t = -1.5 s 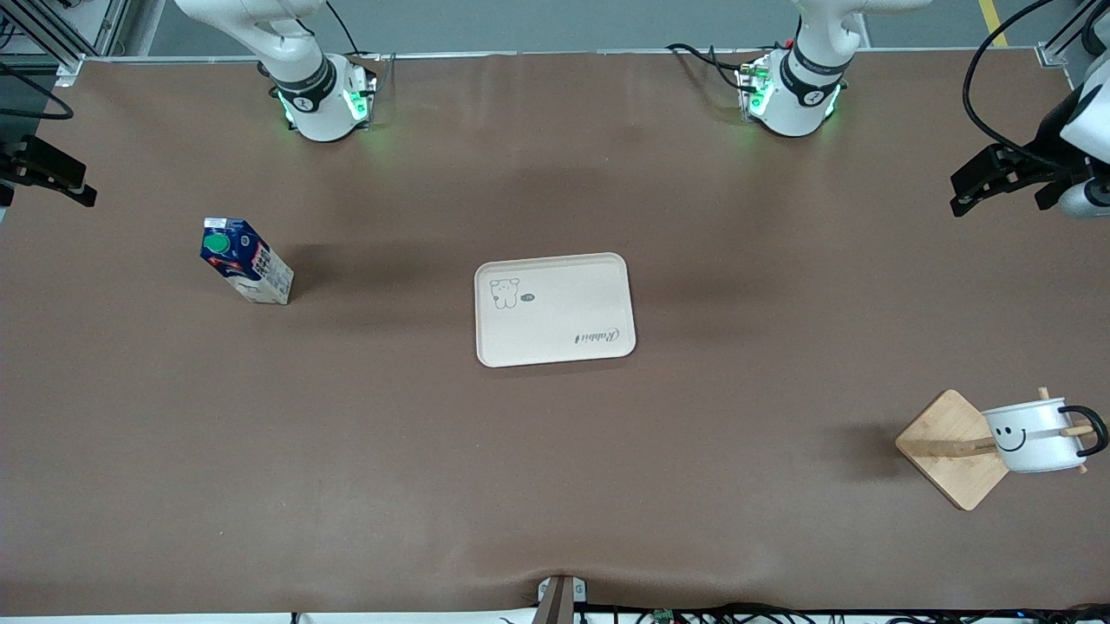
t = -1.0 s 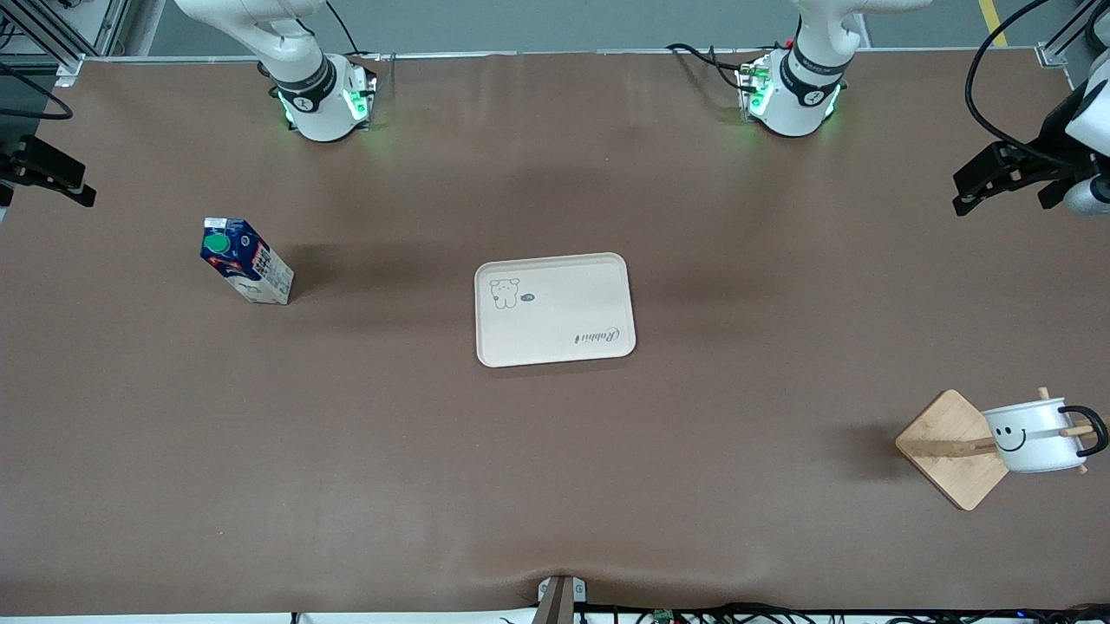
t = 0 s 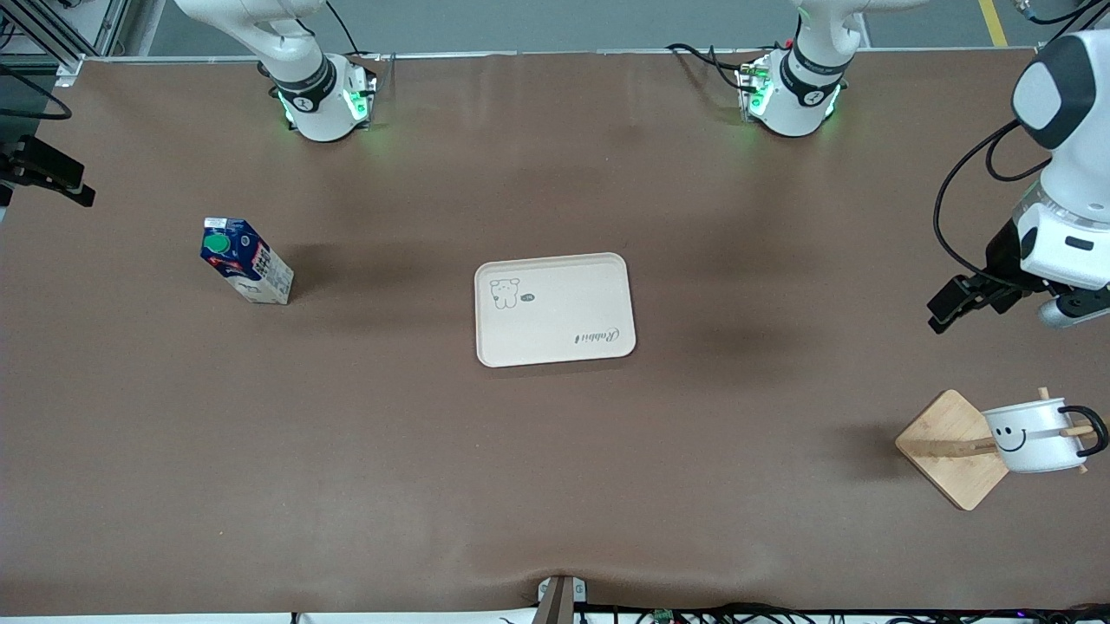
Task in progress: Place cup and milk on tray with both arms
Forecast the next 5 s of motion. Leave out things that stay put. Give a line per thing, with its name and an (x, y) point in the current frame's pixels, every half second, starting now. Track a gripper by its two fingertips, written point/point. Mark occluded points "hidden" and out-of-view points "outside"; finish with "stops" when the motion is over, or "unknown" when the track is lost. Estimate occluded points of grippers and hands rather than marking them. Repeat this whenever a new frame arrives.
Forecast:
white smiley mug: (1037, 435) (1037, 435) (1037, 435) (1037, 435) (1037, 435) (1037, 435) (1041, 442) (1046, 452) (1030, 444) (1013, 436) hidden
robot's left gripper: (937, 328)/(994, 309) (944, 370)/(992, 349) (943, 387)/(992, 367) (957, 395)/(1007, 376) (952, 410)/(1000, 392) (959, 429)/(1011, 411) (968, 440)/(1010, 426) (988, 440)/(995, 438) (985, 441)/(990, 440) (957, 425)/(963, 423) (925, 389)/(931, 388)
robot's right gripper: (13, 195)/(90, 196) (11, 195)/(88, 196) (1, 193)/(78, 196) outside/(76, 196) (9, 194)/(86, 196) (21, 196)/(97, 196) (19, 195)/(96, 194) (16, 197)/(94, 196) (14, 202)/(92, 201) (10, 209)/(89, 209) (6, 237)/(84, 238)

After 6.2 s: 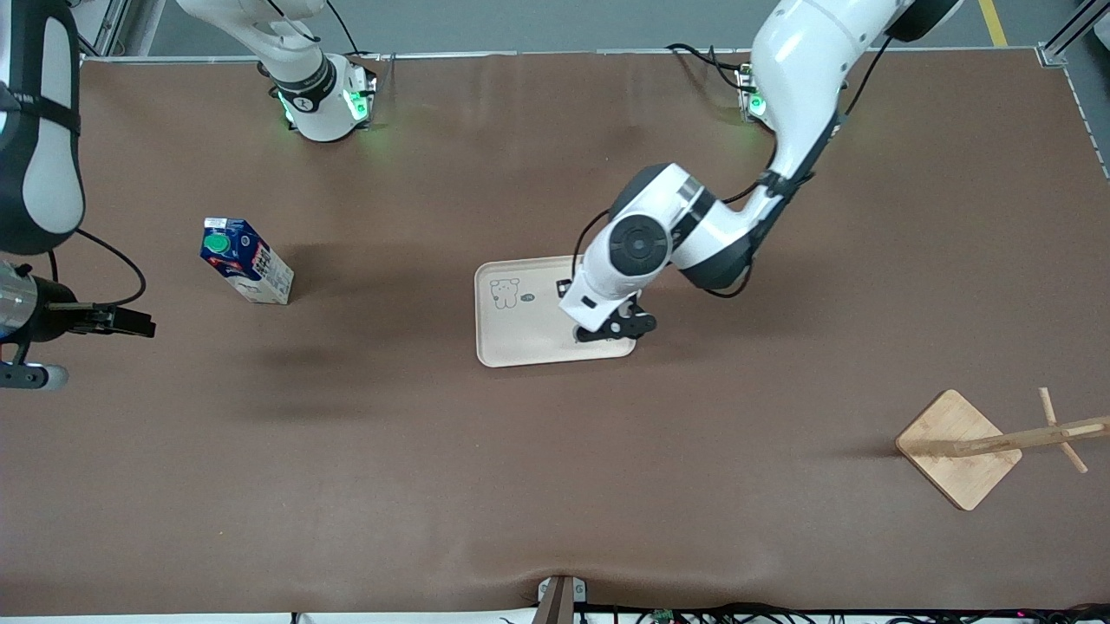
blue and white milk carton: (246, 262) (246, 262) (246, 262) (246, 262) (247, 262) (249, 262) (248, 262) (242, 254) (235, 241) (239, 228) (345, 234)
robot's left gripper: (586, 289)/(590, 288) (586, 262)/(590, 262) (575, 255)/(585, 254) (557, 261)/(601, 256) (687, 304)/(747, 293) (886, 317)/(961, 306) (928, 244)/(1007, 231) (921, 194)/(997, 186) (916, 201)/(989, 195) (912, 211)/(982, 205) (927, 214)/(997, 206)
robot's right gripper: (86, 323)/(148, 326) (102, 319)/(160, 322) (140, 302)/(193, 304) (166, 281)/(216, 283) (188, 251)/(237, 250) (198, 242)/(246, 242) (201, 242)/(247, 244) (209, 237)/(243, 238) (195, 224)/(227, 226) (192, 208)/(226, 210) (301, 212)/(335, 218)

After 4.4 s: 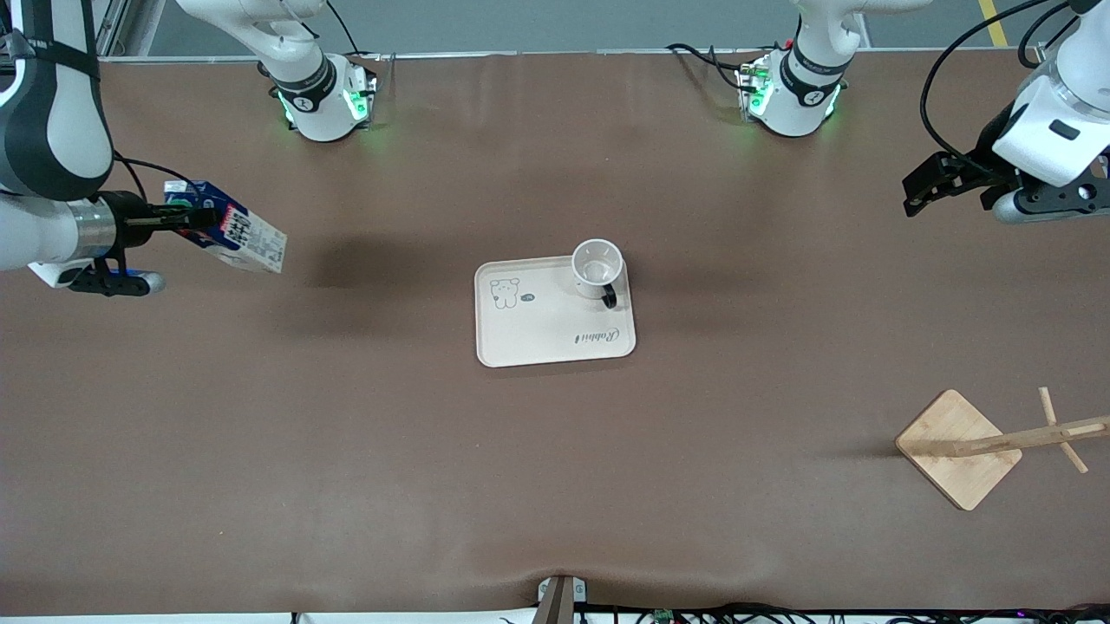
blue and white milk carton: (227, 227) (333, 233) (435, 248) (481, 271) (491, 281) stops
robot's left gripper: (910, 210)/(980, 204) (925, 214)/(995, 207) (946, 214)/(1016, 203) (960, 198)/(1029, 184) (963, 194)/(1032, 180) (968, 193)/(1036, 179) (965, 194)/(1034, 180) (953, 201)/(1025, 193) stops
robot's right gripper: (185, 208)/(219, 210) (288, 212)/(322, 217) (404, 229)/(439, 236) (470, 257)/(505, 262) (468, 265)/(503, 267) (470, 274)/(504, 273) (470, 273)/(504, 272) (461, 275)/(510, 273) stops

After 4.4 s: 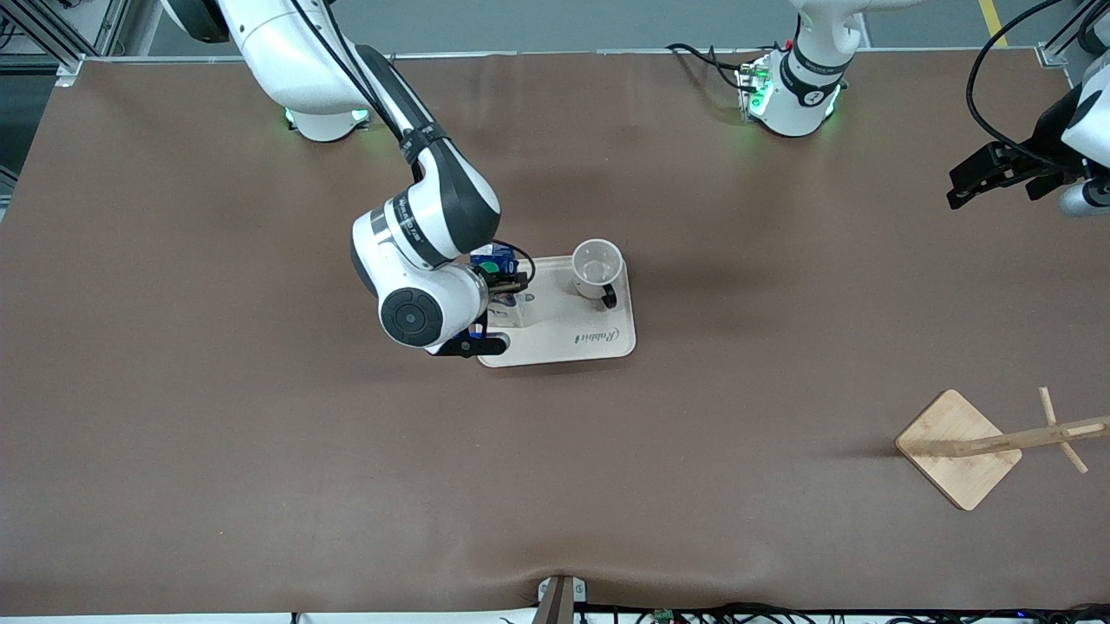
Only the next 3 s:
robot's right gripper: (465, 276)/(514, 274) (468, 274)/(517, 273) (478, 271)/(527, 271) (464, 277)/(514, 278) (387, 282)/(439, 287) (267, 265)/(316, 271) (73, 252)/(140, 263)

